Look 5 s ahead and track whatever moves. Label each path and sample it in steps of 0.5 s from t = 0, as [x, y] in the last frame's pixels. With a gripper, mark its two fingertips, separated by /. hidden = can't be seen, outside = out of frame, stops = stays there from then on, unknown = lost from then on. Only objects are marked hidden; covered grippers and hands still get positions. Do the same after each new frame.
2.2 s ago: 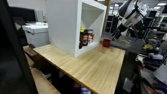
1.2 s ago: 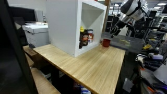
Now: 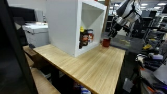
gripper: [108, 36]/[109, 40] [108, 39]/[108, 42] [108, 40]/[109, 43] [108, 40]/[108, 43] [106, 41]/[107, 43] [106, 43]/[106, 44] [106, 44]/[106, 44] [106, 44]/[106, 44] [105, 45]/[106, 45] [105, 46]/[105, 47] [105, 47]/[105, 48]

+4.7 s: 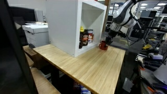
red mug: [104, 45] [104, 46] [103, 43] [102, 41] [101, 39] [99, 37] [97, 37] [96, 38] [94, 39] [93, 39] [92, 39]
gripper: [105, 47]/[105, 47] [105, 47]/[105, 48] [104, 45]/[105, 45] [104, 43]/[104, 44] [103, 41]/[103, 42] [101, 39]/[101, 39] [99, 39]/[100, 40] [98, 40]/[98, 40] [96, 40]/[96, 41] [95, 41]/[95, 41] [93, 41]/[93, 41]

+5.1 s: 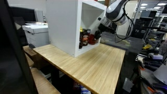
gripper: [93, 41]/[93, 41] [93, 40]/[93, 41] [93, 40]/[93, 40] [91, 37]/[92, 39] [92, 35]/[92, 38] [92, 35]/[93, 38] [92, 36]/[93, 39] [93, 36]/[93, 40] [94, 37]/[95, 42] [95, 36]/[96, 41] [95, 37]/[96, 43]

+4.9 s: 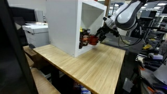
gripper: [95, 37]/[96, 42] [95, 38]/[97, 44] [95, 40]/[97, 45] stops

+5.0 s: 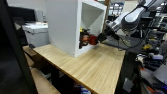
gripper: [95, 41]/[96, 43] [98, 40]/[100, 43] [99, 40]/[101, 42] [99, 40]/[101, 43] [97, 41]/[100, 43] [97, 41]/[100, 43] [97, 41]/[99, 43] [97, 41]/[99, 43] stops

